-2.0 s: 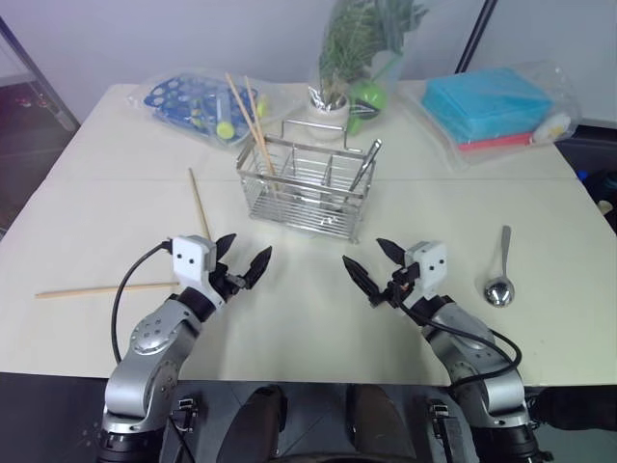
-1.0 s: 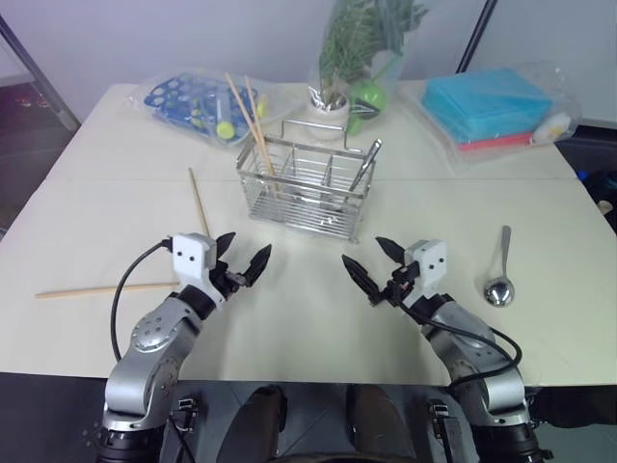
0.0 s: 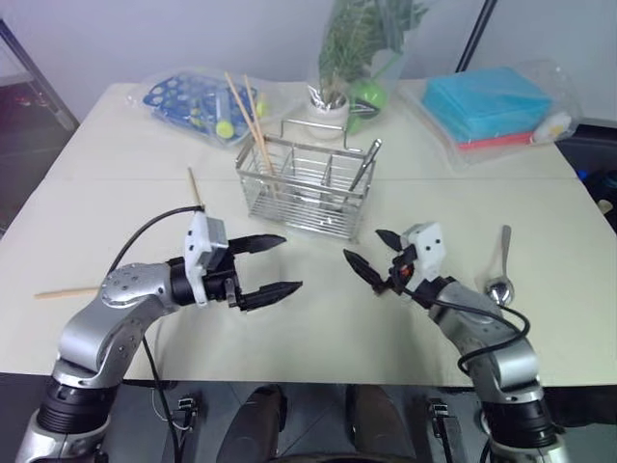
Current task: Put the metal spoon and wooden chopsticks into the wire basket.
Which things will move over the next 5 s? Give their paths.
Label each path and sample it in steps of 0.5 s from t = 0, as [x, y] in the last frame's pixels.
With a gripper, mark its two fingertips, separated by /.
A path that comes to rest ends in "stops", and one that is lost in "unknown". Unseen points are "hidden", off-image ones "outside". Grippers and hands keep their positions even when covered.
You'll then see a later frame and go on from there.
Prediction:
metal spoon: [501, 270] [501, 270] [501, 270] [501, 270] [501, 270] [496, 267] [493, 261] [501, 161] [428, 69] [338, 80] [333, 96]
left gripper: [286, 239]/[303, 283] [312, 241]/[324, 288] [321, 243]/[332, 291] [322, 240]/[336, 287] [320, 239]/[336, 286] [320, 238]/[335, 286] [322, 238]/[336, 286] [304, 223]/[321, 266] [257, 193]/[286, 225] [237, 191]/[275, 215] [236, 182]/[275, 206]
right gripper: [343, 249]/[375, 230] [437, 227]/[484, 216] [489, 238]/[538, 224] [481, 248]/[527, 237] [472, 252]/[515, 244] [483, 253]/[497, 253] [484, 252]/[494, 251] [495, 145]/[503, 143] [419, 33]/[428, 32] [331, 60]/[340, 59] [325, 86]/[334, 85]

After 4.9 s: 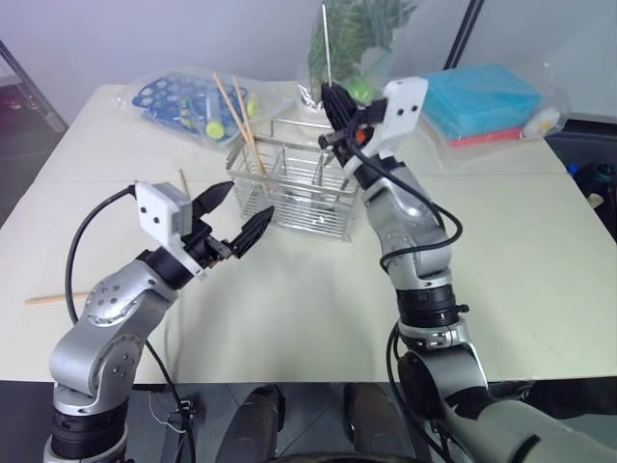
metal spoon: [333, 94] [336, 104] [337, 104] [350, 166] [353, 178] stops
left gripper: [234, 181]/[274, 205] [241, 183]/[279, 210] [237, 201]/[272, 230] [238, 203]/[273, 232] [197, 190]/[237, 212] [165, 203]/[208, 214] [117, 220]/[173, 218] [89, 230]/[154, 212] [106, 216]/[168, 201] [143, 200]/[196, 189] [160, 208]/[205, 196]
right gripper: [324, 84]/[334, 83] [328, 94]/[337, 94] [329, 94]/[338, 94] [310, 95]/[354, 91] [334, 71]/[389, 53] [356, 167]/[395, 128] [361, 252]/[381, 197] [346, 267]/[361, 209] [352, 254]/[372, 203] [360, 251]/[383, 204] [361, 247]/[386, 201]

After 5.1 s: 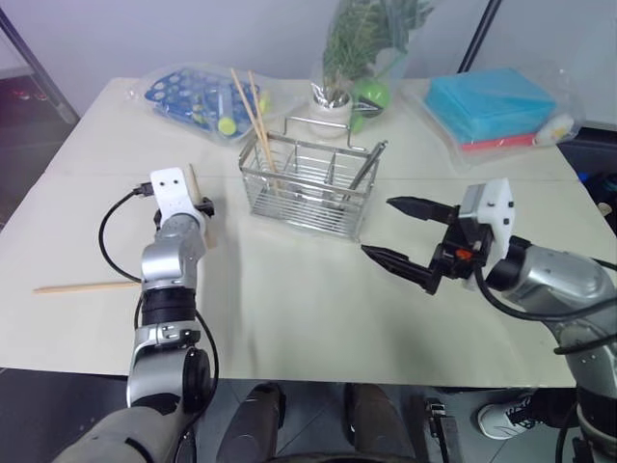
wooden chopstick: [200, 209] [200, 209] [200, 209] [197, 209] [182, 201] [130, 31] [205, 41] [252, 60] [279, 81] [276, 90] [257, 132]
left gripper: [162, 211]/[206, 199] [164, 212]/[207, 200] [165, 209]/[207, 199] [190, 204]/[197, 202] [174, 186]/[181, 185] [121, 0]/[129, 0] [197, 0]/[204, 1] [249, 32]/[256, 33] [279, 66]/[286, 68] [275, 75]/[283, 79] [245, 48]/[283, 58]
right gripper: [361, 246]/[387, 201] [361, 242]/[388, 198] [360, 238]/[387, 194] [363, 231]/[390, 187] [370, 226]/[398, 183] [378, 205]/[411, 169] [374, 188]/[412, 154] [375, 182]/[416, 149] [374, 180]/[415, 149] [370, 177]/[412, 145] [368, 176]/[408, 143]

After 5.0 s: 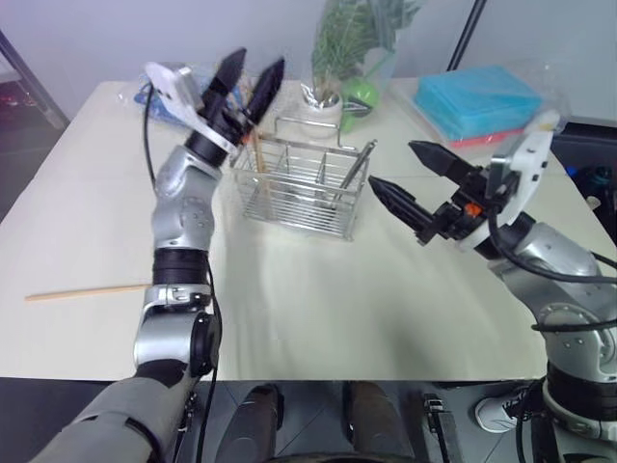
wooden chopstick: [107, 289] [107, 289] [107, 289] [107, 289] [107, 289] [107, 289] [107, 290] [108, 295] [89, 200] [165, 29] [240, 27]
left gripper: [245, 48]/[283, 58] [174, 87]/[195, 104] [113, 181]/[109, 217] [100, 224]/[92, 267] [104, 238]/[93, 285] [106, 251]/[96, 293] [107, 269]/[102, 298] [105, 288]/[103, 299] [83, 192]/[85, 199] [148, 0]/[156, 0] [222, 0]/[229, 0]
right gripper: [368, 176]/[408, 143] [360, 201]/[389, 158] [351, 230]/[367, 177] [344, 238]/[357, 185] [343, 242]/[357, 189] [346, 239]/[361, 188] [343, 235]/[359, 182] [342, 236]/[358, 183] [342, 250]/[355, 194] [344, 239]/[365, 183] [352, 213]/[383, 166]

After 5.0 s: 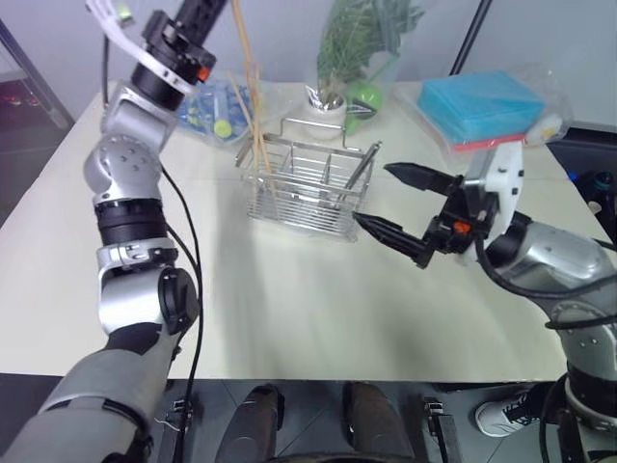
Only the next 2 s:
wooden chopstick: [240, 27] [268, 73] [279, 111] [281, 123] [281, 123]
left gripper: [222, 0]/[229, 0] [266, 56]/[274, 59] [264, 95]/[285, 106] [241, 71]/[279, 92] [230, 104]/[260, 136]
right gripper: [352, 213]/[383, 166] [350, 205]/[385, 163] [350, 205]/[385, 163] [353, 200]/[383, 156] [352, 208]/[376, 162]

